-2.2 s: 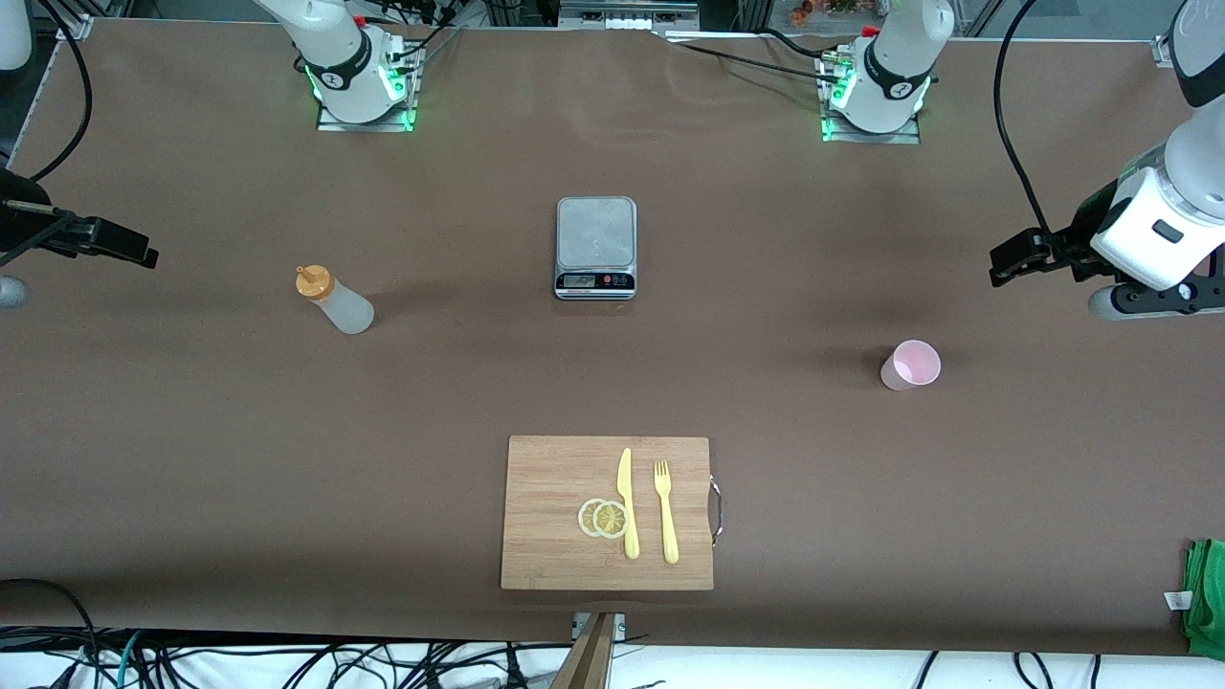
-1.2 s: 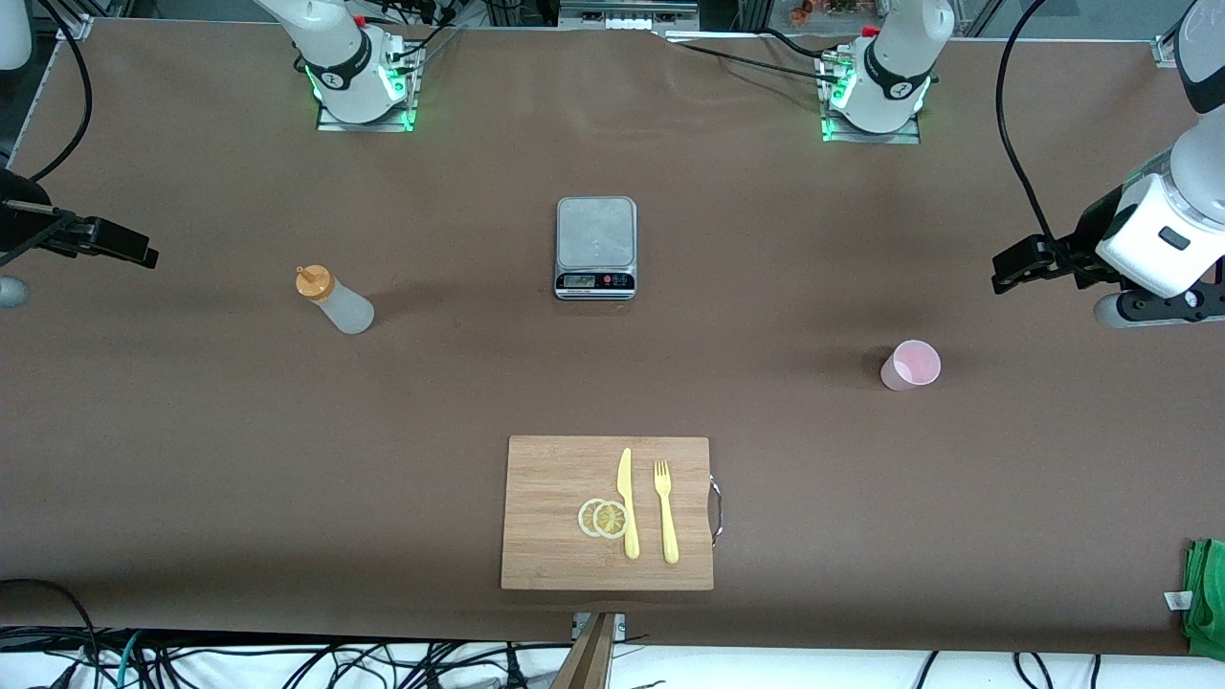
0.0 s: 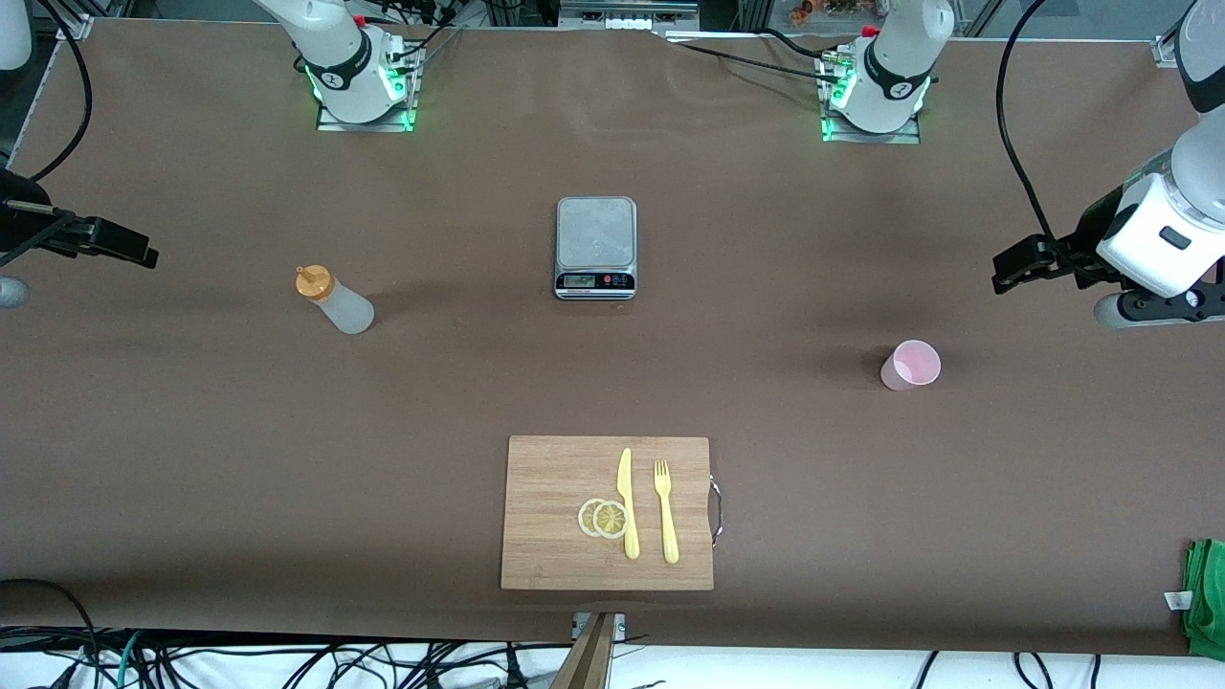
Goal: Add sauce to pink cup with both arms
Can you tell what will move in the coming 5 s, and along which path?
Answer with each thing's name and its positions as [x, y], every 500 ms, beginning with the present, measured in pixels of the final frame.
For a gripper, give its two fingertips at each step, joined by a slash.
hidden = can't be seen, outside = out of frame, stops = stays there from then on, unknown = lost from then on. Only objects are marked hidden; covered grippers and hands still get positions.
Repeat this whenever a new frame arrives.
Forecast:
pink cup: [911, 366] [911, 366] [911, 366] [911, 366] [911, 366] [911, 366] [911, 366] [911, 365] [909, 364] [901, 363] [819, 353]
robot's left gripper: [999, 285]/[1074, 280] [999, 285]/[1074, 280] [997, 287]/[1072, 281] [992, 300]/[1064, 294] [969, 354]/[1031, 352] [933, 368]/[988, 367] [918, 356]/[971, 356] [913, 349]/[963, 351] [919, 352]/[945, 353] [928, 363]/[931, 363] [836, 354]/[838, 354]

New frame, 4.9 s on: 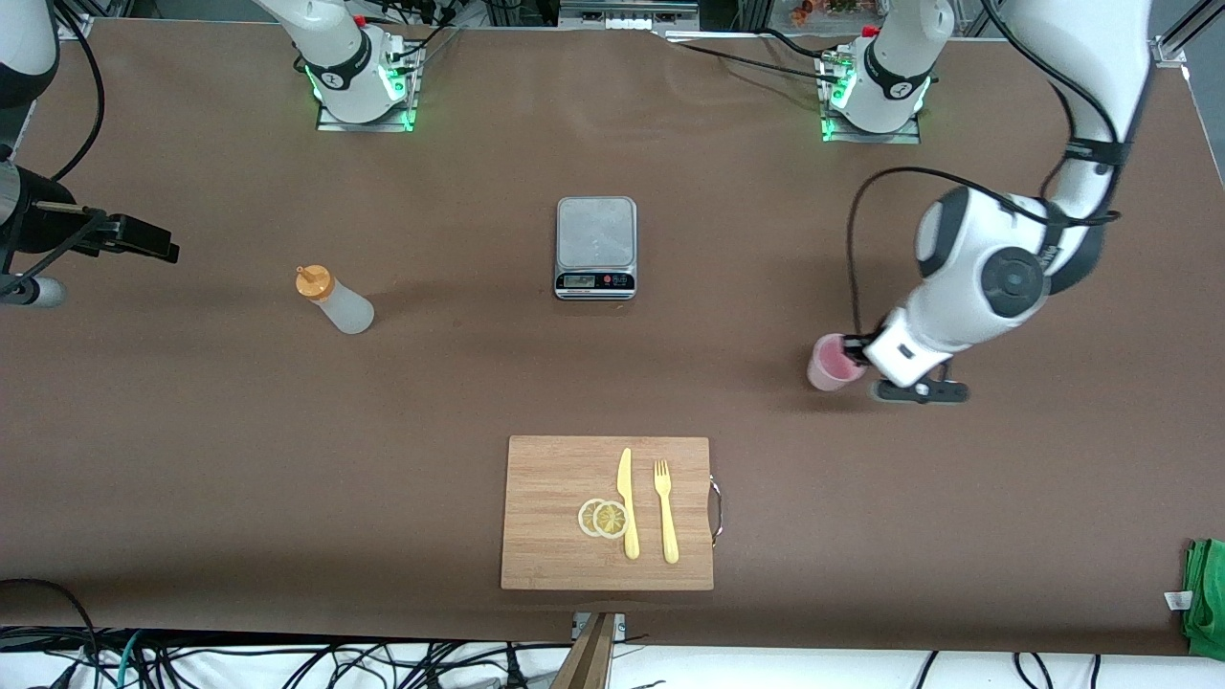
pink cup: [836, 362] [668, 275] hidden [590, 212] [590, 218] hidden hidden [597, 214] stops
robot's left gripper: [853, 359]/[855, 359] [690, 273]/[692, 273] [622, 207]/[624, 207] [603, 203]/[604, 203] [606, 212]/[608, 212] [592, 220]/[623, 220] [573, 223]/[624, 220] [660, 266]/[721, 264] [871, 321]/[938, 313] [984, 308]/[1056, 306] [1010, 296]/[1084, 294]
robot's right gripper: [100, 249]/[172, 255] [101, 249]/[173, 255] [101, 249]/[174, 255] [102, 249]/[174, 255] [109, 255]/[181, 257] [140, 290]/[189, 253] [206, 305]/[218, 250] [266, 319]/[260, 264] [316, 325]/[308, 277] [330, 318]/[322, 273] [345, 321]/[337, 276]

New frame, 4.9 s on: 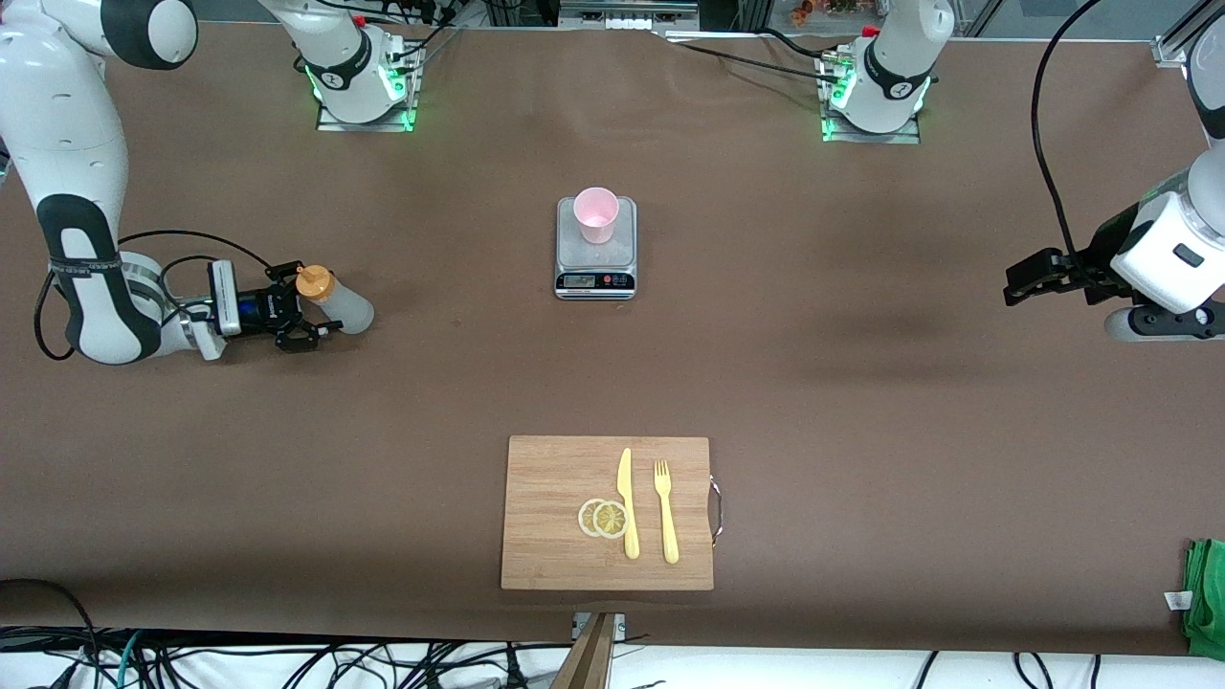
sauce bottle with orange cap: [337, 300] [337, 300] [337, 305] [339, 311] [377, 297] [417, 283] hidden [480, 201] [495, 198] [506, 198] [508, 198]
robot's right gripper: [342, 321]/[333, 275] [350, 320]/[343, 281] [354, 320]/[348, 293] [350, 328]/[339, 297] [376, 318]/[366, 285] [421, 289]/[415, 255] [454, 249]/[453, 214] [467, 222]/[470, 187] [482, 212]/[487, 178] [490, 216]/[496, 183] [494, 216]/[500, 183]

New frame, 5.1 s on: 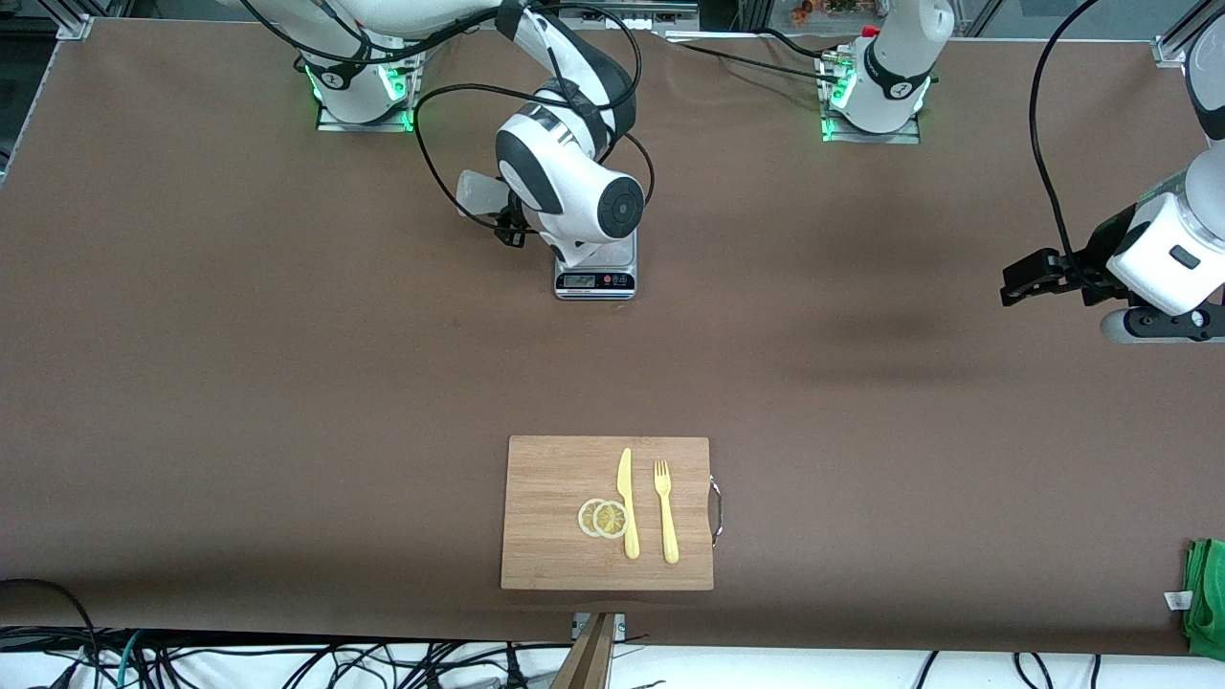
sauce bottle with orange cap: [507, 197] [509, 193] [504, 191] [495, 201] [502, 227] [459, 247] [382, 270] [364, 273] [345, 277] [331, 281] [330, 288]
robot's right gripper: [493, 214]/[499, 183] [494, 205]/[500, 178] [492, 207]/[498, 174] [484, 214]/[488, 186] [492, 240]/[494, 215] [441, 268]/[436, 243] [385, 289]/[377, 266] [361, 293]/[356, 271] [347, 292]/[344, 272] [341, 293]/[339, 272] [338, 305]/[335, 273]

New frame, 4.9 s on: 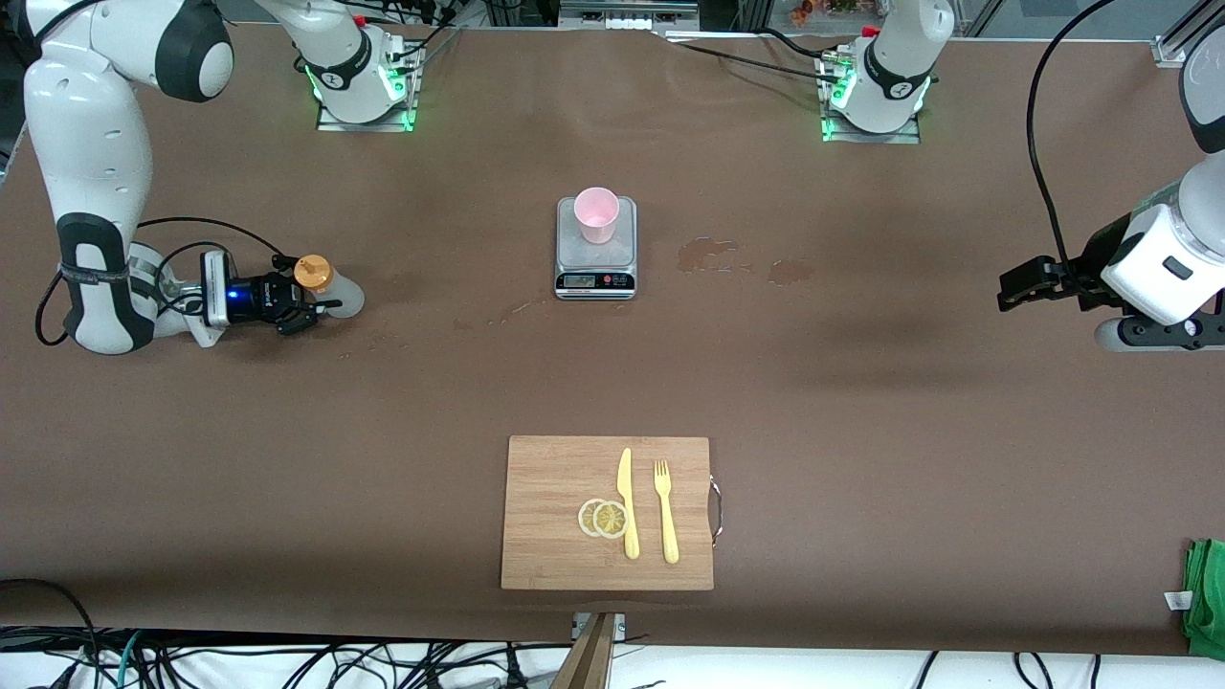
robot's right gripper: [340, 300]/[338, 275] [322, 322]/[318, 274] [259, 325]/[254, 274] [179, 333]/[189, 279] [125, 317]/[165, 276] [115, 307]/[178, 294] [148, 301]/[214, 298] [126, 262]/[198, 262] [85, 253]/[160, 256] [67, 254]/[142, 258] [64, 256]/[139, 261]

